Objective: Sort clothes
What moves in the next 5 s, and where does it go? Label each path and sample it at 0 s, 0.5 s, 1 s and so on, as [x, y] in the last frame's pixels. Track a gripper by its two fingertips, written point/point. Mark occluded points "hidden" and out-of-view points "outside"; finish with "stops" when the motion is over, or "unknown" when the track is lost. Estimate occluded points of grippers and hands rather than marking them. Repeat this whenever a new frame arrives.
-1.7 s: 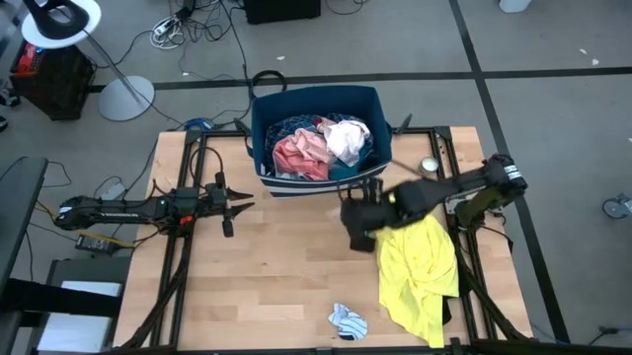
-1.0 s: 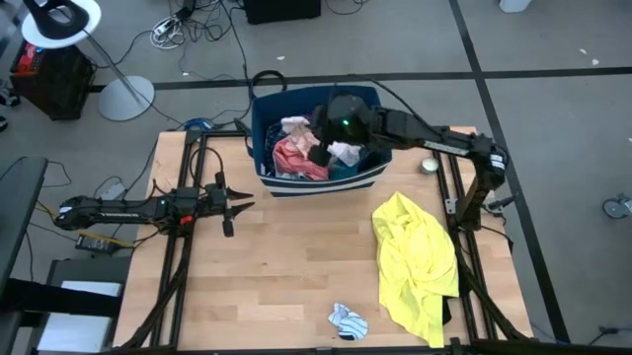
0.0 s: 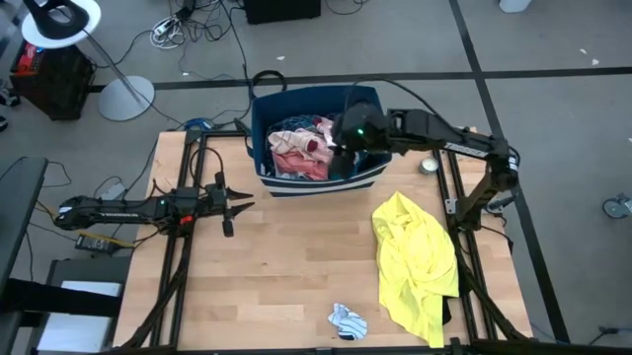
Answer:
light blue striped sock: [348, 321] [348, 321] [348, 321] [348, 321] [348, 321] [348, 321] [348, 322] [352, 313] [358, 262] [331, 181] [316, 144]
robot's right gripper: [328, 148]/[333, 136] [357, 176]/[363, 164] [363, 228]/[368, 215] [358, 271]/[359, 258] [352, 283]/[353, 271] [343, 303]/[343, 292] [344, 311]/[345, 299] [347, 309]/[347, 308] [361, 255]/[361, 255] [329, 174]/[329, 174] [317, 118]/[317, 117]

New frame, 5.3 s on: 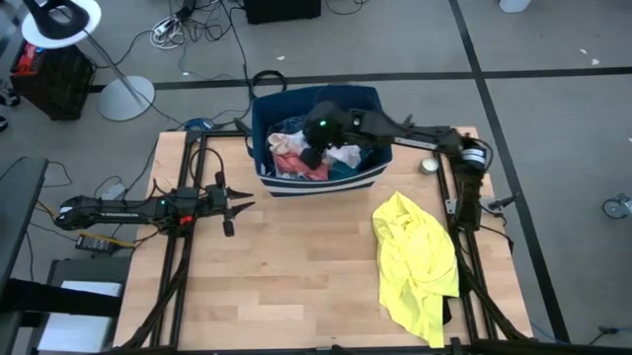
yellow shirt: [415, 266] [415, 266] [415, 266] [415, 266] [415, 266] [415, 266] [415, 266] [414, 266] [413, 266] [411, 257] [384, 210]
robot's right gripper: [305, 139]/[306, 139] [305, 154]/[306, 152] [320, 138]/[325, 131] [359, 150]/[365, 143] [390, 190]/[397, 182] [401, 226]/[409, 221] [397, 239]/[405, 234] [389, 245]/[399, 239] [396, 242]/[398, 241] [400, 222]/[400, 222] [373, 172]/[373, 171]

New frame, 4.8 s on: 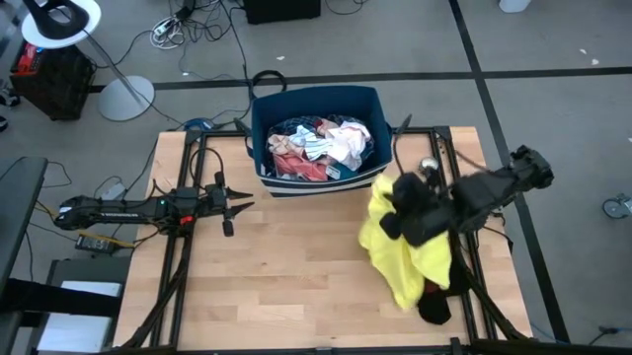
yellow shirt: [404, 240] [355, 165] [329, 125] [303, 96] [306, 115] [309, 131] stops
robot's right gripper: [387, 195]/[388, 195] [354, 109]/[355, 109] [327, 48]/[327, 47] [301, 9]/[301, 9] [309, 71]/[309, 70] [299, 131]/[300, 131] [290, 147]/[290, 147] [290, 149]/[291, 148] [305, 130]/[309, 125] [347, 139]/[352, 133] [370, 179]/[374, 172]

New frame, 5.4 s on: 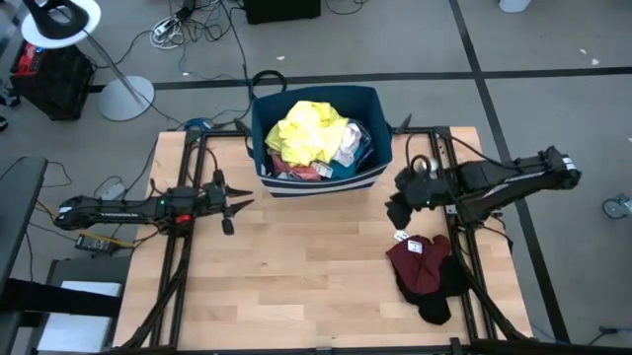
maroon garment with white tags: [420, 261] [420, 261] [420, 261] [420, 261] [419, 259] [411, 239] [402, 232] [400, 232] [389, 232] [382, 229] [382, 229]
black garment: [433, 286] [433, 286] [433, 286] [432, 285] [430, 282] [414, 260] [403, 254] [401, 251] [399, 248] stops
robot's right gripper: [385, 205]/[389, 199] [414, 225]/[421, 220] [411, 241]/[419, 237] [406, 252]/[413, 248] [414, 243]/[415, 242] [417, 223]/[417, 223] [411, 219]/[412, 219] [407, 220]/[408, 220] [403, 219]/[406, 217] [397, 222]/[400, 220] [394, 235]/[403, 231]

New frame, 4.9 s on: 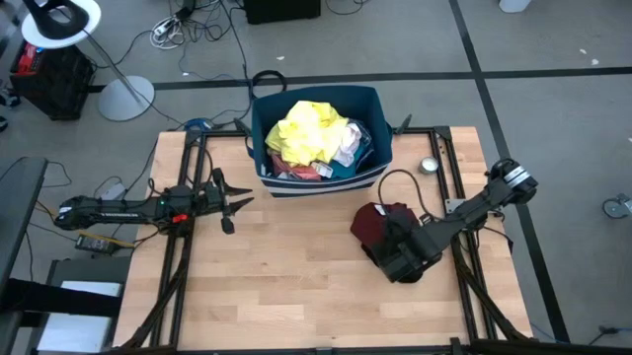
maroon garment with white tags: [382, 229] [384, 228] [387, 227] [387, 227] [387, 227] [387, 227] [387, 227] [388, 227] [388, 220] [386, 210] [379, 194]
robot's right gripper: [392, 234]/[399, 230] [389, 245]/[398, 240] [397, 242]/[398, 241] [399, 230]/[400, 230] [400, 235]/[406, 233] [398, 235]/[404, 233] [394, 236]/[405, 232] [397, 238]/[406, 234] [399, 233]/[400, 233] [394, 222]/[394, 222] [386, 192]/[386, 192]

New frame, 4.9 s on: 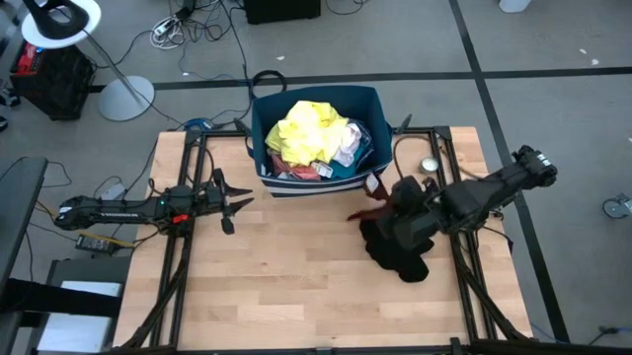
maroon garment with white tags: [385, 201] [355, 163] [344, 154] [337, 152] [331, 151] stops
black garment: [397, 246] [397, 246] [397, 246] [397, 246] [397, 246] [397, 246] [397, 246] [397, 246] [397, 246] [397, 246] [384, 242]
robot's right gripper: [389, 201]/[389, 201] [364, 141]/[364, 141] [344, 92]/[344, 92] [313, 125]/[314, 125] [308, 146]/[308, 146] [313, 137]/[315, 134] [338, 144]/[342, 138] [369, 195]/[373, 189] [383, 233]/[388, 227] [383, 237]/[393, 227] [368, 234]/[374, 228]

